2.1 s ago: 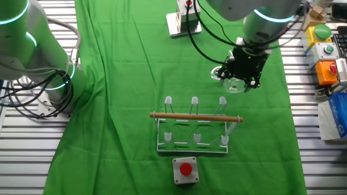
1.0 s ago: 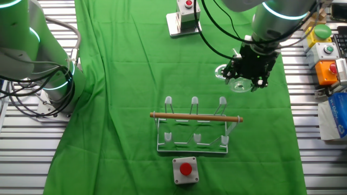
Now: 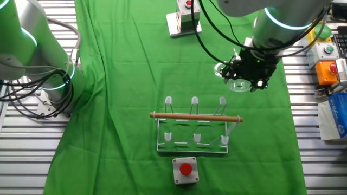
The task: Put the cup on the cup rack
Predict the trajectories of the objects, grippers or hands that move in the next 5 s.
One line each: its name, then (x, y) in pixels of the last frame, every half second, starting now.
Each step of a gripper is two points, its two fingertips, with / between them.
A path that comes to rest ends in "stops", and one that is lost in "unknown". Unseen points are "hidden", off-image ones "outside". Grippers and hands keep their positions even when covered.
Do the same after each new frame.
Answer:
clear plastic mug: (238, 70) (237, 70) (236, 72) (236, 73) (236, 75) (236, 76) (236, 76) (229, 87) (221, 99) (214, 111) (213, 115)
gripper: (227, 82)/(250, 89) (227, 82)/(249, 89) (226, 84)/(249, 92) (226, 89)/(252, 99) (222, 91)/(250, 101) (223, 91)/(251, 101) (223, 90)/(251, 102) (221, 91)/(248, 102) (209, 102)/(239, 109) (202, 120)/(233, 123) (201, 128)/(231, 130)

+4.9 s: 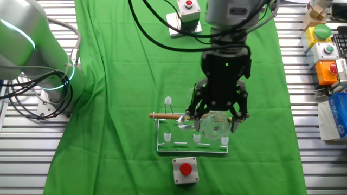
clear plastic mug: (213, 115) (213, 111) (211, 109) (210, 107) (208, 110) (205, 113) (204, 114) (204, 114) (205, 112) (206, 109) (207, 107)
gripper: (201, 128)/(231, 130) (199, 123)/(230, 127) (199, 119)/(228, 125) (199, 117)/(229, 122) (196, 125)/(226, 127) (194, 128)/(224, 129) (193, 130)/(224, 129) (193, 129)/(224, 129) (193, 125)/(224, 125) (194, 121)/(225, 122) (197, 116)/(228, 119)

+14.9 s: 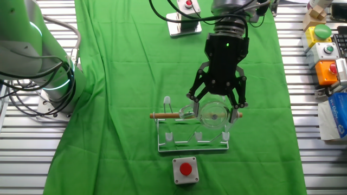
clear plastic mug: (210, 107) (210, 107) (210, 107) (205, 103) (189, 99) (194, 100) stops
gripper: (199, 116)/(230, 121) (200, 116)/(230, 121) (199, 116)/(230, 121) (199, 115)/(231, 120) (199, 115)/(231, 120) (202, 117)/(227, 122) (201, 114)/(232, 122) (209, 113)/(232, 121) (228, 102)/(251, 114) (245, 92)/(261, 103) (260, 77)/(272, 88)

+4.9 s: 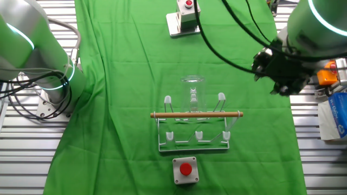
gripper: (259, 80)/(271, 90) (263, 77)/(270, 84) (264, 80)/(267, 83) (266, 81)/(266, 81) (266, 81)/(266, 81) (266, 81)/(266, 81) (265, 64)/(265, 64) (259, 51)/(259, 51) (257, 51)/(257, 51) (257, 51)/(257, 51) (257, 55)/(257, 55)

